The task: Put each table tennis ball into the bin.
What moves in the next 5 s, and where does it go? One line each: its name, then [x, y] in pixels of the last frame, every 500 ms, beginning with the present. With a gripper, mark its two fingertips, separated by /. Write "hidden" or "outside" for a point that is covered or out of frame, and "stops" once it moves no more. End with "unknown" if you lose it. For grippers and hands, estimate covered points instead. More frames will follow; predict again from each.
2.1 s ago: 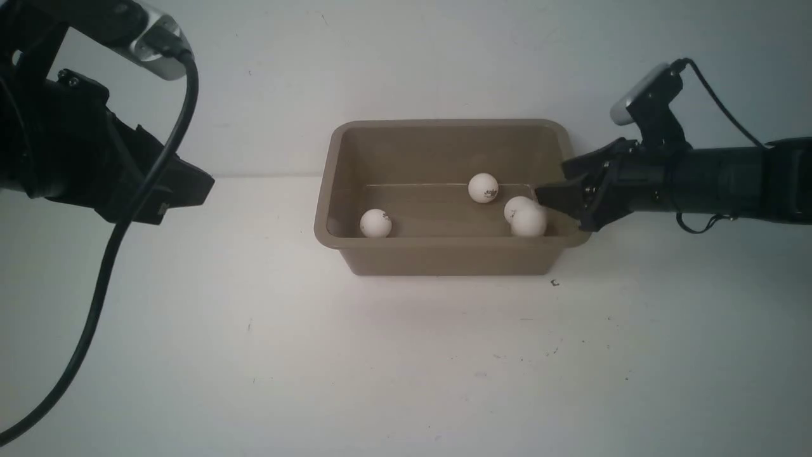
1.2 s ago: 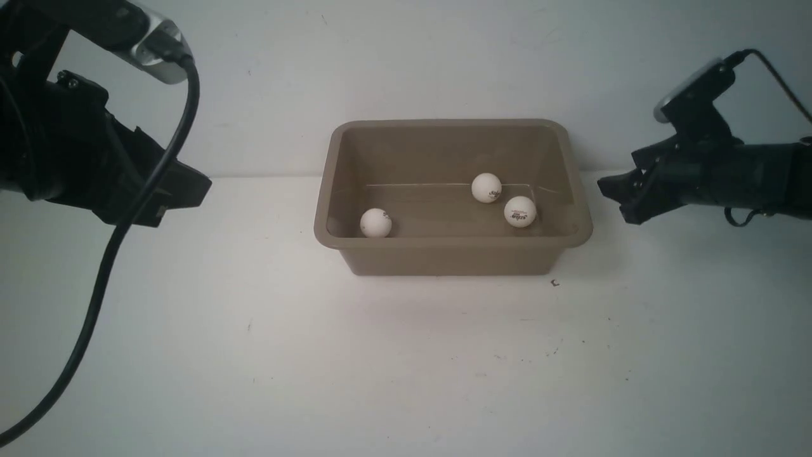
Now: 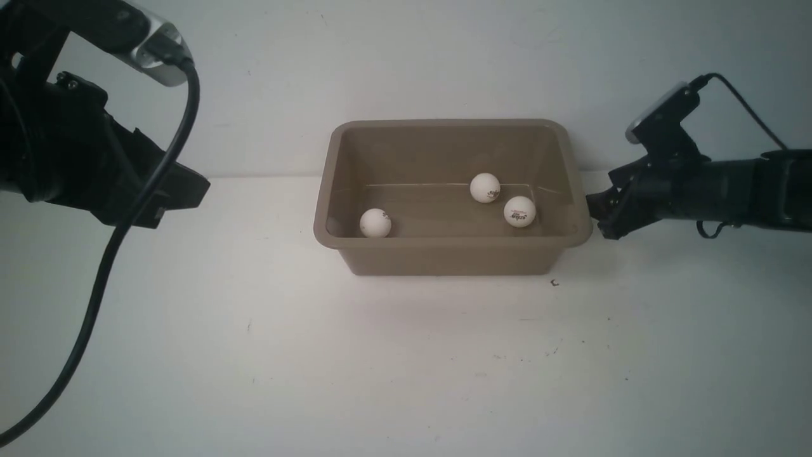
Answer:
brown plastic bin: [453, 197] [424, 200] [420, 201] [420, 201] [418, 201] stops
white table tennis ball: [520, 212] [503, 213] [499, 213] [497, 213] [494, 212] [491, 212] stops
white table tennis ball: [485, 188] [470, 191] [459, 192] [459, 192] [462, 191] [462, 191] [462, 192] stops
white table tennis ball: [376, 223] [348, 225] [345, 228] [348, 226] [344, 226] stops
robot's right gripper: [585, 200]/[610, 178] [559, 198]/[584, 173] [564, 146]/[592, 126] [551, 161]/[578, 155] [543, 140]/[569, 141] [538, 142]/[564, 148] [536, 155]/[560, 161] [534, 155]/[558, 162] [530, 158]/[554, 167] [526, 163]/[550, 171] [524, 166]/[547, 174]

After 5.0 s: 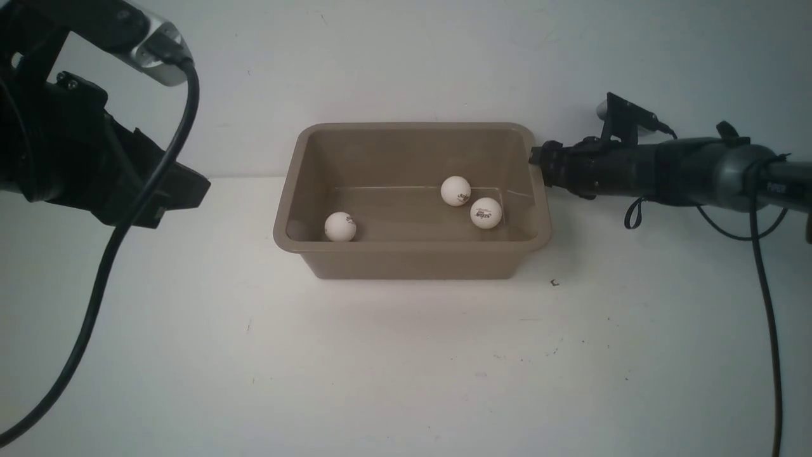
white table tennis ball: hidden hidden hidden [493, 156] [425, 224] hidden hidden hidden hidden hidden hidden
robot's left gripper: [172, 172]/[198, 191] [172, 172]/[198, 191] [172, 172]/[198, 191] [175, 168]/[202, 187] [175, 167]/[201, 185] [171, 142]/[198, 160] [172, 107]/[201, 125] [195, 87]/[224, 103] [198, 84]/[226, 101] [208, 88]/[236, 103] [249, 101]/[275, 119]
robot's right gripper: [524, 166]/[547, 174] [524, 171]/[542, 178] [556, 126]/[576, 129] [478, 149]/[493, 149] [464, 141]/[496, 136] outside outside outside [742, 400]/outside [722, 419]/[776, 376] [764, 448]/outside

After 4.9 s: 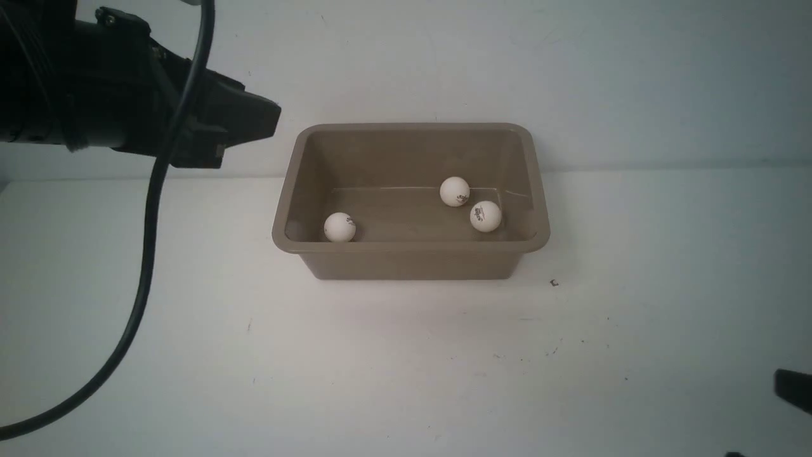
robot's left gripper: [244, 100]/[271, 118] [251, 104]/[278, 122] [254, 102]/[280, 120] [261, 100]/[287, 118] [303, 26]/[330, 32] [285, 20]/[307, 55] outside/[48, 129] outside/[22, 423] outside stops
robot's right gripper: outside/[771, 391] outside outside outside stops

